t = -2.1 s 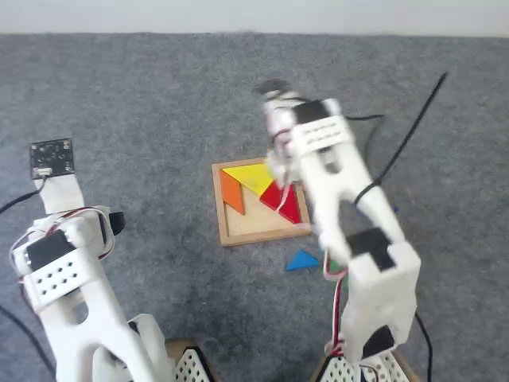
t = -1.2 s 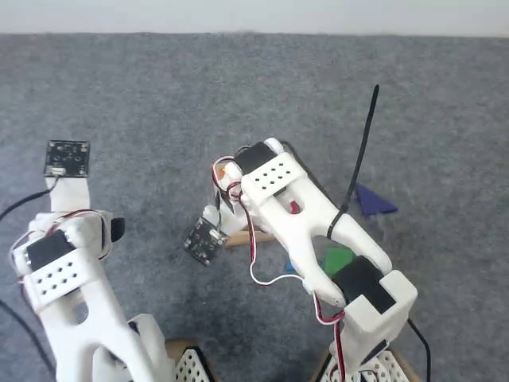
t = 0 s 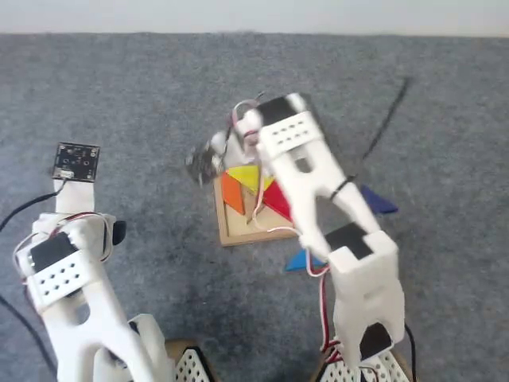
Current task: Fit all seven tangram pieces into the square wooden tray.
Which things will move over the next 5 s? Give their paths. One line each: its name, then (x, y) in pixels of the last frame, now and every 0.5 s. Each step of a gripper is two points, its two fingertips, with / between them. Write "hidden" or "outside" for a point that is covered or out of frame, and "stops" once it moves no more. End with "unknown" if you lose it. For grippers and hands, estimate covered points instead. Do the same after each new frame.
square wooden tray: (261, 200) (261, 200) (261, 200) (261, 200) (258, 190) (257, 186) stops
large yellow triangle: (256, 176) (256, 176) (256, 176) (256, 176) (254, 166) (253, 162) stops
large red triangle: (283, 196) (283, 196) hidden hidden hidden hidden (280, 181) stops
orange parallelogram: (232, 192) (232, 192) (232, 192) (232, 192) (230, 182) (229, 178) stops
small tan triangle: (251, 205) (251, 205) (251, 205) (251, 205) (248, 191) (246, 186) stops
left gripper: (94, 225)/(125, 231) (95, 228)/(126, 234) (103, 232)/(136, 237) stops
right gripper: (268, 174)/(255, 157) (313, 165)/(324, 146) (278, 210)/(290, 198) (262, 214)/(272, 206) (255, 198)/(264, 191) (285, 192)/(301, 183) (324, 190)/(348, 179) (327, 237)/(357, 233) (321, 256)/(355, 254) (318, 254)/(352, 252) (317, 254)/(350, 251)

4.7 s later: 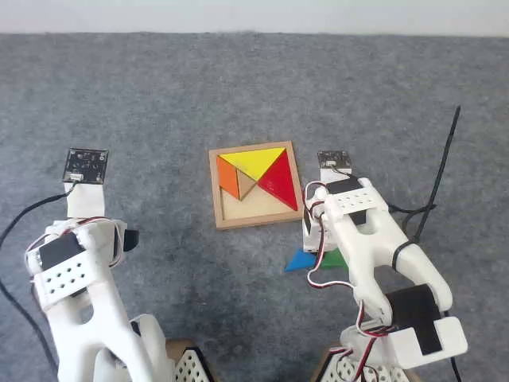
green square: (335, 254) (336, 255) (342, 252) hidden hidden hidden hidden (257, 201) stops
left gripper: (105, 233)/(138, 237) (105, 233)/(138, 237) (105, 233)/(138, 237) (81, 232)/(113, 234) (57, 230)/(88, 231) (37, 229)/(67, 228) stops
right gripper: (317, 253)/(352, 251) (317, 255)/(349, 251) (328, 251)/(356, 250) (299, 236)/(324, 229) (269, 221)/(293, 207) (245, 209)/(267, 190) (245, 209)/(268, 191) (249, 208)/(270, 191) (259, 204)/(276, 191) (270, 201)/(282, 191) (256, 188)/(268, 179)

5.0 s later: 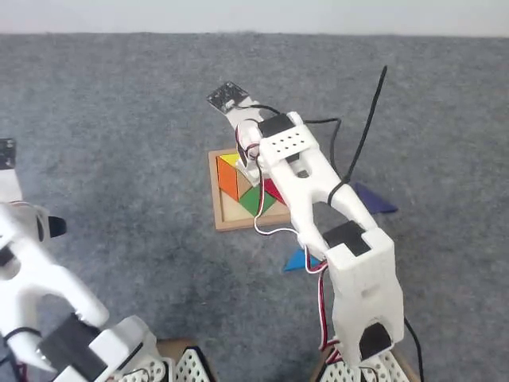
left gripper: (36, 228)/(65, 226) (37, 227)/(67, 226) (39, 226)/(69, 226) (41, 225)/(71, 226) (41, 225)/(71, 226) (41, 225)/(71, 226) (41, 225)/(71, 226) (41, 225)/(71, 226) (30, 229)/(59, 228) (14, 235)/(42, 232) (14, 235)/(42, 232)
right gripper: (256, 188)/(268, 179) (292, 197)/(308, 184) (327, 206)/(348, 190) (363, 215)/(387, 195) (365, 215)/(385, 192) (365, 213)/(379, 194) (359, 204)/(376, 189) (293, 197)/(311, 182) (231, 203)/(250, 189) (221, 213)/(240, 198) (218, 209)/(239, 193)

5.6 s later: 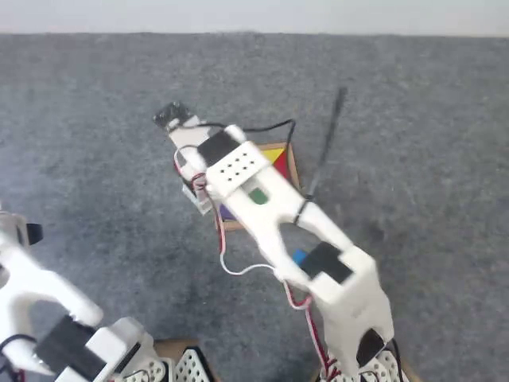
left gripper: (14, 235)/(42, 232) (14, 235)/(42, 232) (14, 235)/(42, 232) (14, 235)/(42, 232) (14, 235)/(42, 232) (13, 235)/(41, 232) (13, 235)/(42, 232) (41, 231)/(71, 233) (63, 231)/(95, 238) (66, 232)/(98, 240) (67, 233)/(99, 241)
right gripper: (215, 205)/(238, 187) (235, 223)/(250, 211) (244, 232)/(254, 224) (246, 227)/(256, 219) (231, 220)/(240, 212) (224, 215)/(234, 207) (240, 202)/(251, 193) (284, 223)/(300, 213) (296, 257)/(312, 242) (291, 270)/(298, 248) (296, 273)/(295, 247)

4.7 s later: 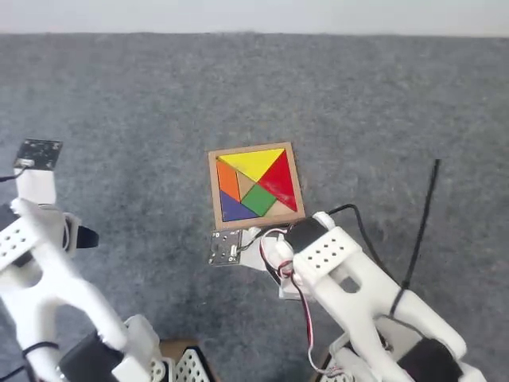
left gripper: (66, 232)/(98, 240) (68, 234)/(99, 243) (68, 234)/(100, 243) (68, 234)/(100, 243) (68, 234)/(100, 243) (68, 234)/(100, 243) (68, 234)/(100, 243) (78, 233)/(109, 241) (101, 232)/(133, 238) (124, 230)/(156, 235) (148, 232)/(178, 238)
right gripper: (294, 273)/(296, 247) (297, 274)/(295, 247) (301, 270)/(300, 246) (302, 269)/(301, 251) (296, 261)/(295, 244) (282, 228)/(281, 210) (283, 213)/(280, 196) (292, 218)/(293, 203) (319, 223)/(329, 212) (346, 228)/(366, 221) (367, 241)/(390, 237)

